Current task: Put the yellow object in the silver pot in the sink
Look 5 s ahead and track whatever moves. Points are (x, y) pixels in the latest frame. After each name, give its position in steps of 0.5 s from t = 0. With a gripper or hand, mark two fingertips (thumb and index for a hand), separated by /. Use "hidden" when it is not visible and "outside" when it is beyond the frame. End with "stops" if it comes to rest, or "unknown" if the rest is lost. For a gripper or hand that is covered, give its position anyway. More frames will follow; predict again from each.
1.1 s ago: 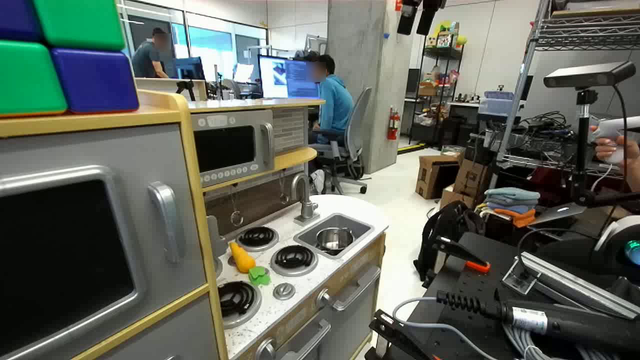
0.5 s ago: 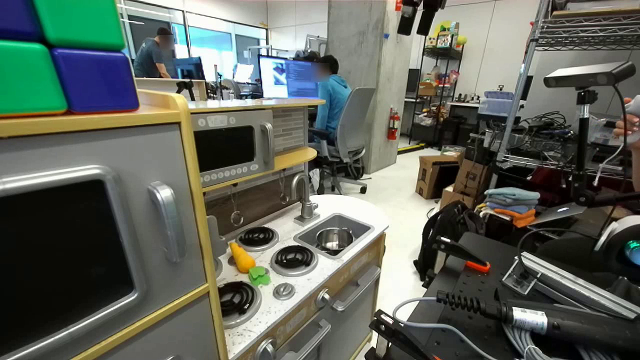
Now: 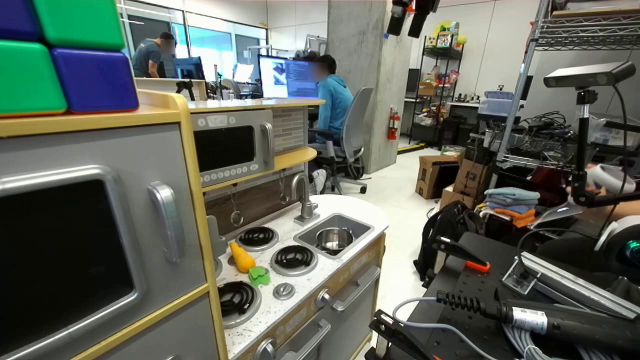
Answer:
human hand: (594, 168)/(574, 182) (564, 226)/(549, 240) (628, 112)/(613, 133) (611, 173)/(594, 186) (578, 225)/(557, 242) (604, 166)/(587, 184) (614, 180)/(595, 193) (600, 196)/(581, 207) (606, 183)/(586, 194) (598, 193)/(577, 208) (601, 196)/(581, 210)
gripper: (413, 38)/(394, 36) (365, 109)/(341, 116) (346, 155)/(323, 169) (339, 164)/(312, 174) (307, 211)/(279, 224) (275, 232)/(246, 250) (276, 233)/(246, 249) (281, 246)/(252, 260) (263, 244)/(233, 258) (254, 242)/(223, 255) (256, 253)/(230, 265)

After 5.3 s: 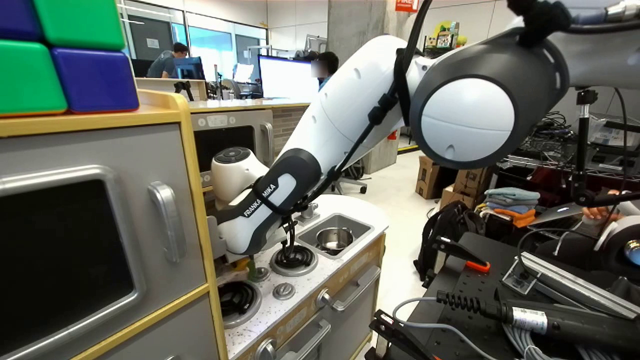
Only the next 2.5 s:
yellow toy carrot with green leaves: (242, 263) (255, 257) (311, 236) (329, 238) (341, 242) (337, 246)
human hand: (602, 197)/(583, 211) (634, 147)/(619, 163) outside outside (638, 164)/(630, 179) outside
gripper: (252, 257)/(234, 265) (256, 255)/(252, 257) (311, 234)/(308, 236) (346, 243)/(342, 244) (349, 240)/(344, 241) (349, 239)/(327, 245)

